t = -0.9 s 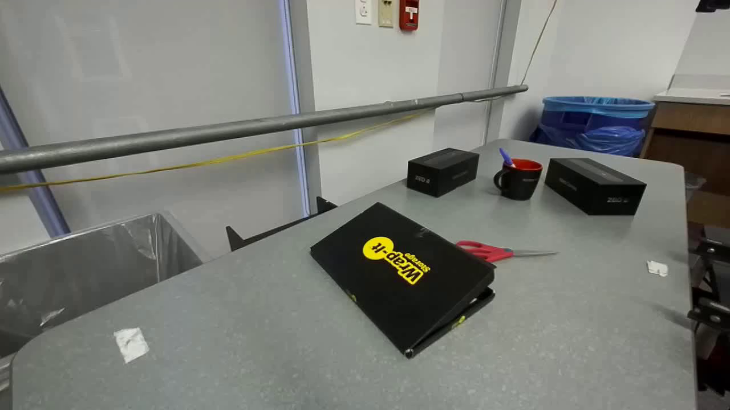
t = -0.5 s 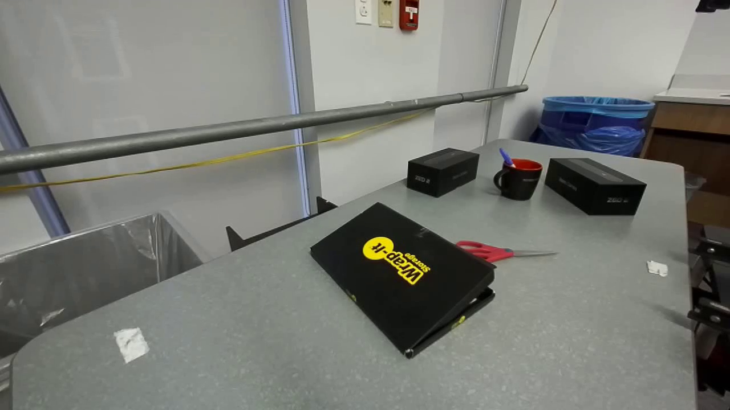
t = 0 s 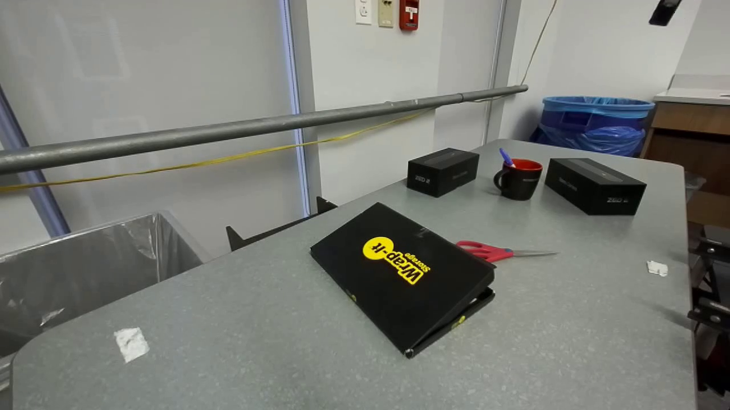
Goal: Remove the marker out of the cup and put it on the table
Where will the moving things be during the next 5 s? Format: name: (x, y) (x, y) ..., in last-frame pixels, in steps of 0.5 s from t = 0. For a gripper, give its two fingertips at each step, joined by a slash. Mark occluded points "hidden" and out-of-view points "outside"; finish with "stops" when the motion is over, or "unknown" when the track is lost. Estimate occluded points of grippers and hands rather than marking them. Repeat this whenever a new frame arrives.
blue-capped marker: (514, 171) (514, 171) (514, 171) (514, 171) (514, 171) (514, 171) (514, 171) (514, 171) (514, 171) (518, 162) (534, 136)
gripper: (658, 21)/(659, 23) (603, 63)/(595, 66) (599, 63)/(591, 67) (558, 103)/(547, 110) (521, 131)/(506, 140) (521, 134)/(507, 143) (522, 143)/(508, 153) (515, 150)/(501, 158) (505, 158)/(500, 161) (505, 152)/(502, 154) (519, 109)/(516, 110)

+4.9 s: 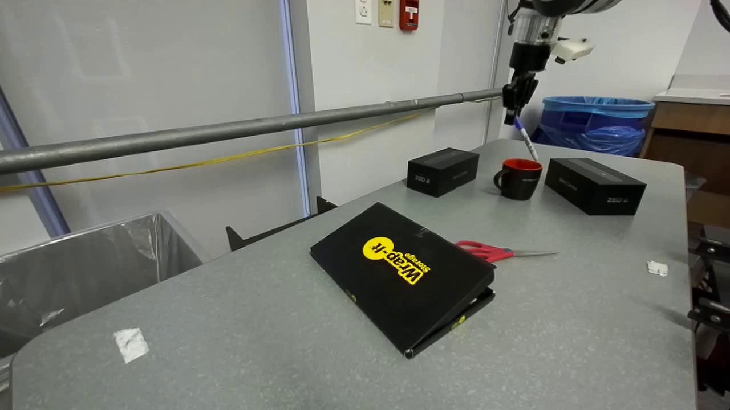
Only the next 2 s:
blue-capped marker: (525, 137) (560, 133) (566, 174) (561, 209) (546, 220)
gripper: (513, 122)/(510, 123) (536, 111)/(535, 112) (548, 173)/(548, 177) (537, 202)/(538, 206) (524, 201)/(526, 213)

